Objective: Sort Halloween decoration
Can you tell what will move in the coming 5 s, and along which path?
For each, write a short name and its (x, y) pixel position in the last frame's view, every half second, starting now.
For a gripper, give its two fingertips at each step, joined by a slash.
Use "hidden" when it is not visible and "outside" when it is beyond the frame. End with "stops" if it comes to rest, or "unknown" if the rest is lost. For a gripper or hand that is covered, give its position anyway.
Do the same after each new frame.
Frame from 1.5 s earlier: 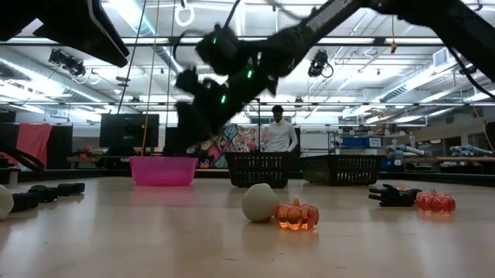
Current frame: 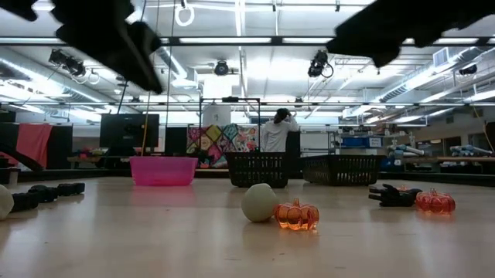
white toy skull: hidden hidden hidden hidden hidden hidden hidden hidden (60, 168) (143, 144) (239, 129)
robot's left gripper: (160, 92)/(151, 88) (75, 157)/(68, 154) outside outside outside outside outside outside (26, 174)/(17, 178) (147, 153)/(144, 154) (251, 123)/(255, 121)
robot's right gripper: (335, 36)/(327, 50) (323, 95)/(318, 100) (322, 103)/(316, 107) (324, 103)/(317, 107) (324, 103)/(317, 107) (326, 103)/(318, 107) (326, 102)/(318, 107) (337, 118)/(329, 119) (349, 117)/(345, 119) (353, 124)/(348, 125) (369, 120)/(372, 120)

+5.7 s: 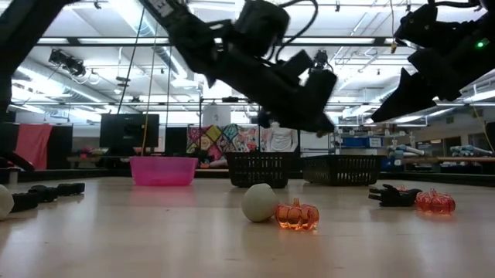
white toy skull: (323, 130) (331, 147) hidden hidden hidden hidden hidden hidden hidden hidden hidden
white toy skull: (260, 203) (260, 203) (260, 203) (260, 203) (260, 203) (260, 203) (260, 203) (262, 204) (264, 204) (263, 202) (266, 192)
robot's left gripper: (327, 130)/(333, 129) (336, 146)/(343, 145) (334, 144)/(347, 143) (345, 105)/(355, 107) (334, 139)/(340, 144) (299, 166)/(299, 166) (284, 168)/(283, 173) (278, 194)/(274, 207) (275, 214)/(271, 229) (273, 216)/(269, 229) (276, 190)/(275, 201)
robot's right gripper: (373, 120)/(378, 119) (375, 119)/(379, 118) (375, 119)/(380, 118) (379, 111)/(382, 112) (378, 105)/(380, 107) (376, 103)/(378, 105) stops

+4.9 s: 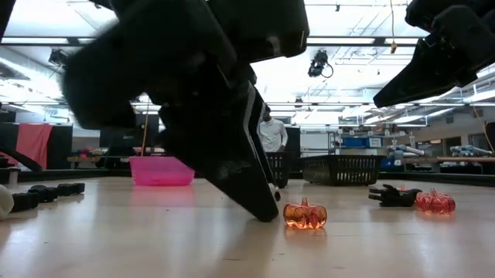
white toy skull: (260, 197) (291, 174) (324, 140) (340, 116) hidden hidden hidden hidden hidden hidden hidden
robot's left gripper: (274, 198)/(271, 210) (300, 172)/(304, 182) (345, 133)/(354, 138) (334, 118)/(345, 119) (325, 116)/(335, 115) (331, 130)/(343, 130) (331, 144)/(347, 146) (336, 121)/(345, 130) (280, 100)/(280, 105) (143, 145)/(136, 147) (94, 151)/(101, 157)
robot's right gripper: (375, 102)/(377, 105) (376, 103)/(377, 106) (385, 118)/(387, 118) (386, 119)/(387, 118) (383, 115)/(385, 115) (374, 111)/(378, 111) (375, 113)/(378, 112) (376, 113)/(379, 112) (377, 111)/(380, 111) (373, 106)/(376, 107) (373, 105)/(375, 106)

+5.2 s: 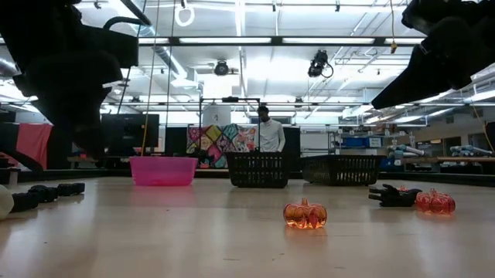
black toy hand: (70, 189) (72, 189) (94, 181) (174, 153) (243, 142) hidden hidden hidden hidden hidden hidden
robot's left gripper: (90, 151)/(100, 157) (71, 199)/(80, 203) (88, 188)/(89, 189) (170, 155)/(172, 155) (251, 134)/(254, 134) (268, 147)/(274, 145) (261, 114)/(266, 112) (131, 130)/(121, 124) (63, 131)/(5, 119) outside outside

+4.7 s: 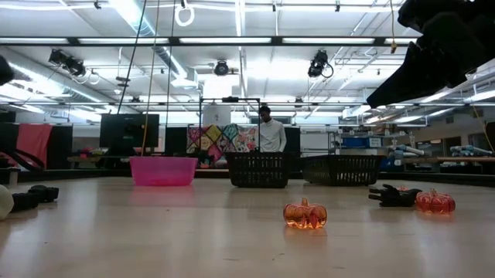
robot's left gripper: outside outside outside outside outside (103, 144)/(98, 148) (167, 130)/(167, 137) (174, 142)/(174, 151) (198, 136)/(198, 147) (261, 111)/(257, 108) (316, 125)/(316, 112)

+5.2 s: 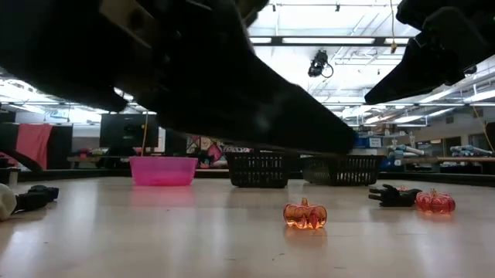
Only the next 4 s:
robot's left gripper: (343, 146)/(349, 140) (357, 186)/(369, 191) (342, 234)/(352, 246) (336, 230)/(338, 240) (270, 195)/(265, 206) (217, 148)/(212, 157) (189, 128)/(188, 135) (178, 151)/(180, 157) (188, 145)/(193, 156)

